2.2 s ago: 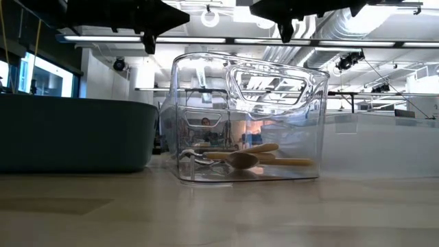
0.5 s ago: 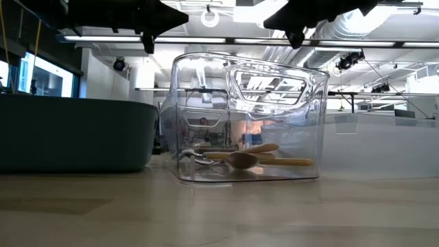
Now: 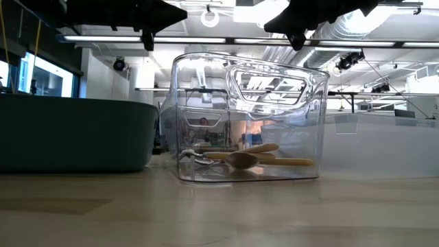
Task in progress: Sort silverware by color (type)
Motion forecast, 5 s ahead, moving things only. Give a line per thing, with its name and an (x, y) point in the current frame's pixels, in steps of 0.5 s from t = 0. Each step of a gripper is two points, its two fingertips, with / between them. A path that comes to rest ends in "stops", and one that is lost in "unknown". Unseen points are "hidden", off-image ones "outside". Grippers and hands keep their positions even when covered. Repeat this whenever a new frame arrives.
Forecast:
robot's left gripper: (187, 14)/(187, 14) outside outside outside outside outside outside outside outside (113, 32)/(113, 32) (114, 55)/(114, 55)

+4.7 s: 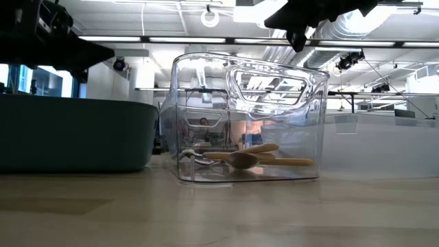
robot's right gripper: (267, 25)/(267, 25) (267, 25)/(267, 25) (269, 18)/(269, 18) outside outside (349, 10)/(349, 10) (352, 22)/(352, 22) (342, 31)/(342, 31) (338, 56)/(338, 56) (340, 68)/(340, 68) (340, 69)/(340, 69)

